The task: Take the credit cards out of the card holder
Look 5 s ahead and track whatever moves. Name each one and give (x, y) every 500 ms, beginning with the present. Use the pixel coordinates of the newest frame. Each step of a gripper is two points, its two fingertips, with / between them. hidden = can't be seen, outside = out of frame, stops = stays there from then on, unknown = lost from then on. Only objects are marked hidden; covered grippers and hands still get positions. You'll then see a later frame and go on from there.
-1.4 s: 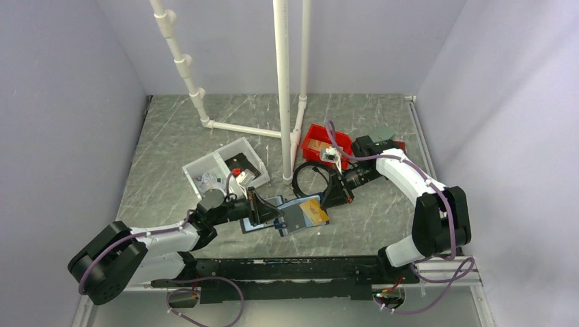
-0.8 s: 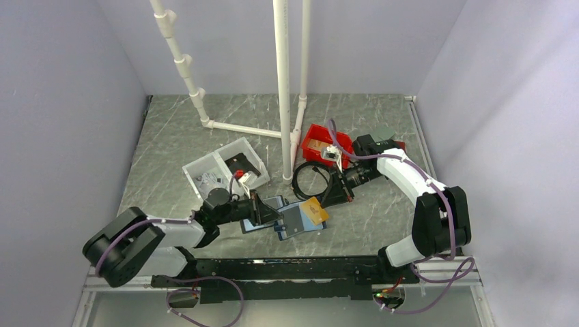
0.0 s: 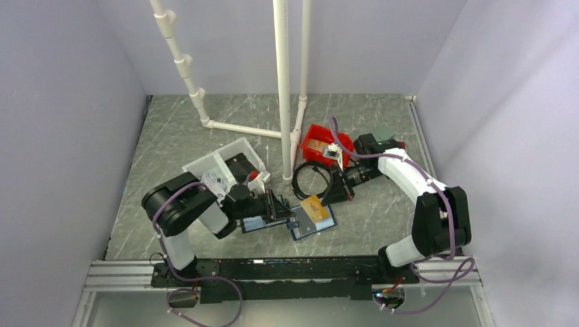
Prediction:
orange credit card: (315, 209) (315, 208) (315, 208) (315, 208) (316, 208) (318, 206) (319, 203) (327, 186) (342, 159) (350, 138) (353, 123)
robot's left gripper: (294, 214)/(295, 214) (278, 209)/(285, 208) (269, 203)/(280, 206) (290, 203)/(300, 209) (306, 202)/(309, 204) (309, 204)/(309, 204) (312, 198)/(312, 198) (297, 191)/(308, 202) (253, 161)/(273, 171) (229, 153)/(251, 160) (225, 151)/(248, 159)
robot's right gripper: (321, 203)/(321, 203) (321, 203)/(321, 203) (321, 203)/(321, 203) (321, 203)/(321, 203) (321, 203)/(321, 203) (322, 205)/(321, 201) (322, 204)/(322, 203) (325, 201)/(325, 201) (342, 171)/(342, 170) (355, 134)/(355, 134) (355, 128)/(356, 128)

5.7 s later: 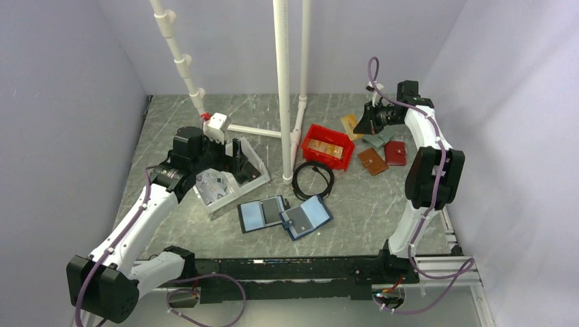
orange credit card: (352, 127) (340, 140) (330, 149) stops
robot's left gripper: (223, 151)/(246, 159) (223, 151)/(246, 158) (222, 151)/(245, 159) (226, 155)/(247, 162) (247, 180)/(262, 180) (287, 217)/(299, 219) (296, 217)/(307, 215) (291, 212)/(304, 209) (284, 216)/(300, 215) stops
robot's right gripper: (354, 131)/(354, 131) (337, 141)/(337, 141) (335, 144)/(338, 142) (341, 142)/(345, 138) (326, 200)/(328, 174) (315, 220)/(313, 199) (316, 220)/(314, 199) (315, 222)/(313, 202) (314, 229)/(311, 209) stops

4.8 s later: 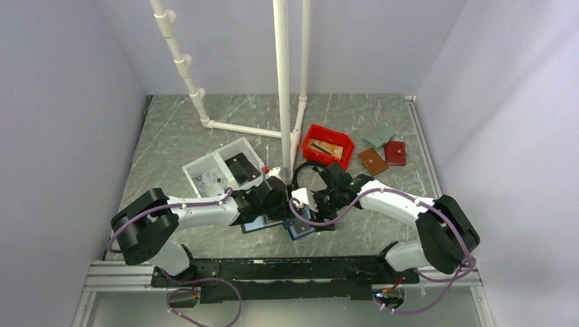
black credit card: (300, 221) (304, 223) (305, 223) (305, 223) (306, 223) (307, 222) (307, 221) (309, 219) (311, 218) stops
robot's left gripper: (286, 214)/(301, 212) (291, 216)/(303, 213) (299, 213)/(305, 211) (291, 215)/(301, 213) (294, 216)/(304, 213) (299, 215)/(302, 214) (306, 213)/(307, 213) (308, 213)/(311, 212) (308, 213)/(312, 211) (313, 210)/(317, 209) (312, 209)/(316, 208)
robot's right gripper: (315, 231)/(311, 212) (314, 230)/(311, 213) (314, 230)/(311, 212) (313, 229)/(311, 212) (314, 229)/(311, 213) (315, 231)/(313, 212) (314, 231)/(312, 211) (313, 225)/(312, 205) (313, 223)/(313, 207) (312, 225)/(313, 208) (315, 217)/(316, 213)

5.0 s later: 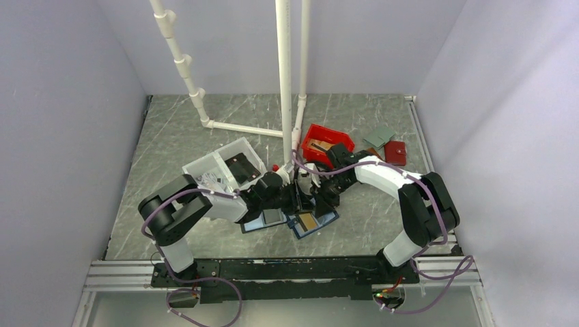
blue card holder: (313, 218) (307, 219) (305, 215) (305, 213) (305, 210) (305, 209) (304, 210) (300, 215) (301, 220) (301, 226) (301, 227)
black credit card: (313, 215) (310, 215) (307, 212) (306, 212) (305, 211) (305, 210) (305, 210) (304, 214) (307, 220) (306, 227) (307, 228)
robot's left gripper: (312, 209)/(316, 208) (302, 210)/(308, 208) (301, 211)/(309, 210) (300, 209)/(308, 208) (299, 210)/(308, 207) (301, 207)/(305, 206) (303, 209)/(303, 209) (299, 215)/(299, 215) (304, 222)/(304, 222) (301, 229)/(301, 229) (302, 229)/(302, 229)
robot's right gripper: (316, 216)/(316, 213) (317, 211)/(317, 210) (313, 208)/(313, 208) (313, 205)/(313, 205) (312, 205)/(312, 205) (311, 205)/(311, 205) (312, 207)/(312, 207) (316, 208)/(315, 197) (318, 224)/(317, 203) (320, 223)/(318, 201) (318, 228)/(315, 214)

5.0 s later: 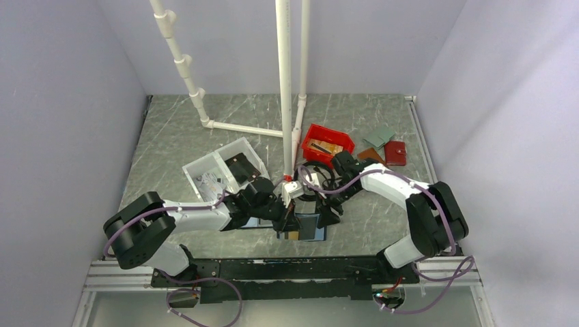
black credit card: (307, 228) (308, 226) (307, 227) (307, 228) (304, 226) (295, 228) (288, 228) (288, 226) (296, 218) (304, 210) (312, 203)
robot's left gripper: (302, 229)/(302, 229) (303, 228)/(303, 228) (302, 228)/(302, 228) (302, 229)/(302, 229) (299, 227)/(299, 227) (291, 229)/(291, 229) (283, 228)/(283, 228) (283, 227)/(283, 227) (289, 221)/(289, 221) (298, 211)/(298, 211) (307, 203)/(307, 203)
robot's right gripper: (318, 227)/(315, 216) (317, 223)/(317, 223) (316, 224)/(316, 223) (316, 224)/(316, 223) (315, 223)/(315, 222) (315, 222)/(315, 221) (317, 222)/(317, 218) (319, 218)/(320, 208) (319, 211)/(320, 196) (317, 214)/(313, 200) (314, 205)/(313, 204)

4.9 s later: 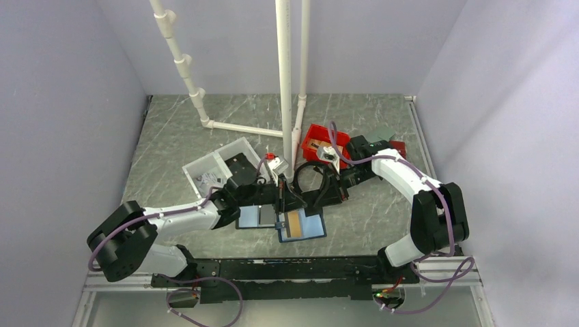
black credit card: (312, 203) (317, 201) (320, 198) (320, 197) (321, 197) (321, 197) (321, 197) (317, 200) (292, 209) (277, 208) (264, 208)
robot's left gripper: (307, 204)/(307, 204) (294, 194)/(305, 202) (293, 191)/(297, 182) (304, 196)/(309, 181) (308, 204)/(313, 189) (318, 205)/(321, 194) (321, 199)/(321, 199) (313, 199)/(313, 199) (290, 208)/(290, 208) (268, 205)/(268, 205) (259, 207)/(259, 207)
robot's right gripper: (314, 206)/(313, 204) (317, 203)/(317, 203) (323, 193)/(323, 193) (324, 198)/(324, 198) (323, 199)/(323, 198) (324, 200)/(324, 200) (324, 200)/(324, 198) (330, 219)/(321, 190) stops

